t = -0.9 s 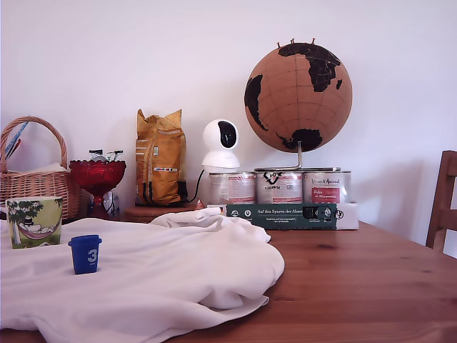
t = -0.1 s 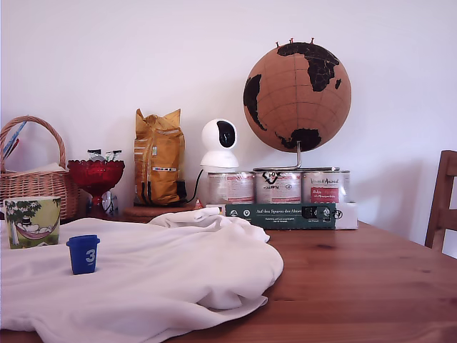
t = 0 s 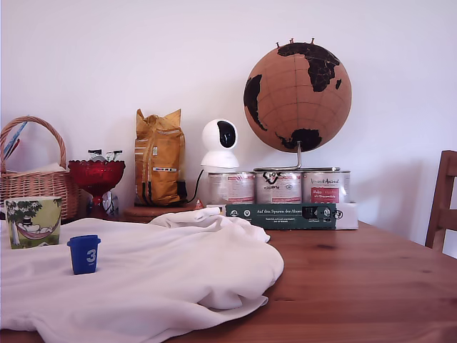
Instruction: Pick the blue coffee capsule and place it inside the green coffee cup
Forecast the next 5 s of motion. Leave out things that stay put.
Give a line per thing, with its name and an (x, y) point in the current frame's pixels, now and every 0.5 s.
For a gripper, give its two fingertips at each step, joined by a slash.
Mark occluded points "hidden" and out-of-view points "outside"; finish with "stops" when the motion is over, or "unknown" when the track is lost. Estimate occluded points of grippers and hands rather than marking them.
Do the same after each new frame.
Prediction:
blue coffee capsule: (84, 254) (84, 254) (84, 254) (84, 254) (91, 241) (73, 206) (48, 167) (33, 143) hidden hidden hidden
gripper: outside (37, 115)/(46, 110) (74, 180)/(103, 175) (64, 261)/(103, 262) (87, 255)/(107, 256) (94, 189)/(111, 190) (27, 153)/(46, 153) (32, 167)/(50, 167) (38, 179)/(56, 178) (28, 167)/(58, 165) (43, 123)/(54, 121)

